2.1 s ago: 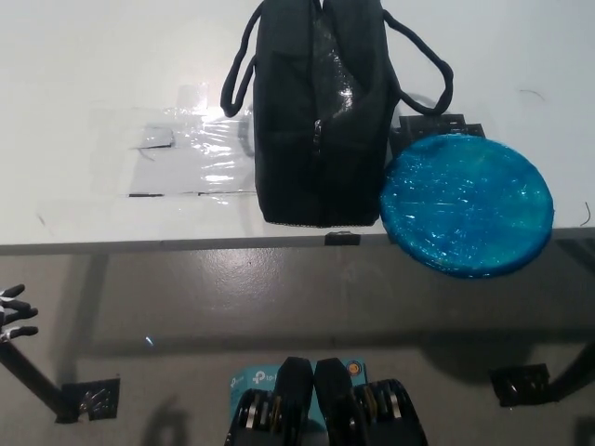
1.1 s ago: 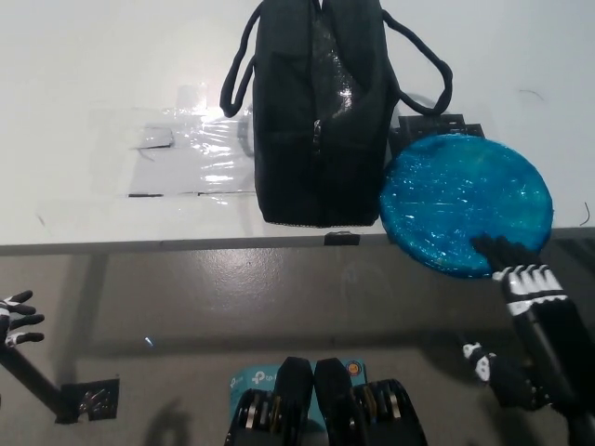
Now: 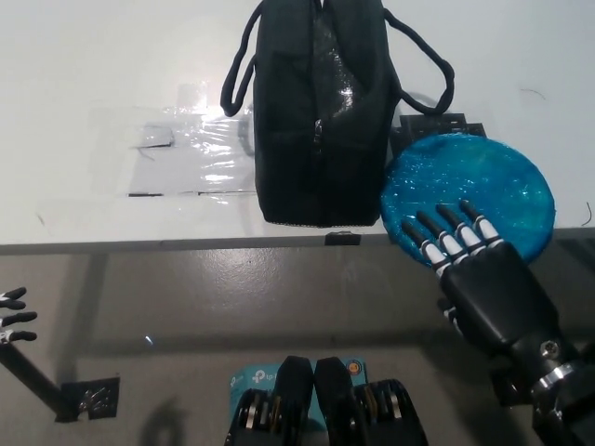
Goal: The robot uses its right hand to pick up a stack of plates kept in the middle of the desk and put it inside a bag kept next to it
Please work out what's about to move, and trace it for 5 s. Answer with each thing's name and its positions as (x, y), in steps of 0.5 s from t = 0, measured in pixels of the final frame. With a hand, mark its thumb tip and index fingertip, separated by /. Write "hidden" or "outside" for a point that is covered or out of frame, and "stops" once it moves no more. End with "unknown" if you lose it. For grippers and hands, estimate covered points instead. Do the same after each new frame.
blue plastic-wrapped stack of plates: (467, 205) (467, 205) (467, 205) (468, 203) (472, 191) (479, 177) (498, 161) (544, 140) (586, 136) (578, 125) hidden
left robot hand: (25, 306)/(26, 290) (28, 306)/(29, 291) (31, 307)/(32, 292) (34, 307)/(35, 293) (37, 314)/(39, 299) (42, 319)/(45, 306) (42, 320)/(45, 309) (43, 323)/(47, 313) (44, 327)/(49, 317) (45, 329)/(50, 319) (41, 329)/(45, 318)
right robot hand: (440, 301)/(403, 224) (492, 283)/(469, 206) (498, 280)/(482, 209) (490, 276)/(469, 230) (493, 253)/(475, 208) (488, 232)/(483, 196) (504, 207)/(510, 174) (558, 175)/(579, 150) (590, 163)/(593, 135) outside outside

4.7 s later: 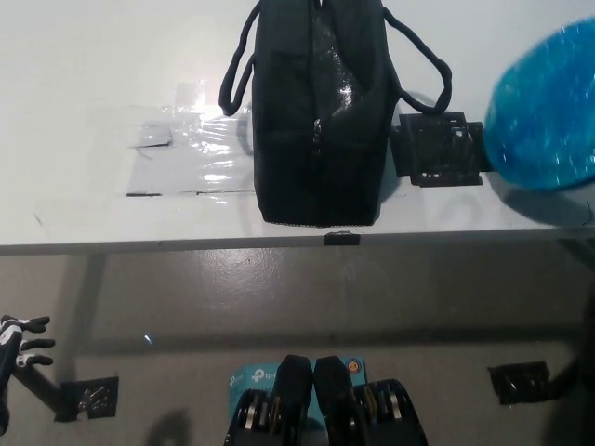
blue plastic-wrapped stack of plates: (563, 102) hidden (394, 0) (387, 0) (380, 0) (354, 11) (348, 35) (362, 58) (347, 55) (337, 55) (334, 57)
right robot hand: outside outside outside outside outside (356, 0)/(391, 0) (356, 0)/(394, 0) (355, 0)/(392, 0) (336, 0)/(371, 0) (298, 36)/(352, 0) outside

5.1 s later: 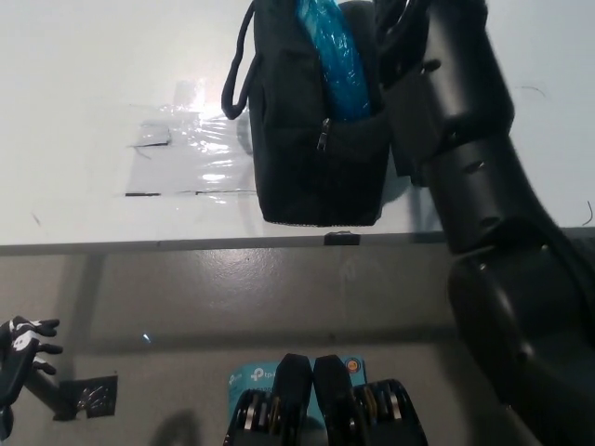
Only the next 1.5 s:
left robot hand: (56, 334)/(59, 321) (57, 336)/(60, 325) (58, 339)/(62, 331) (59, 340)/(63, 334)
right robot hand: outside outside (532, 226)/(549, 181) (556, 383)/(561, 346)

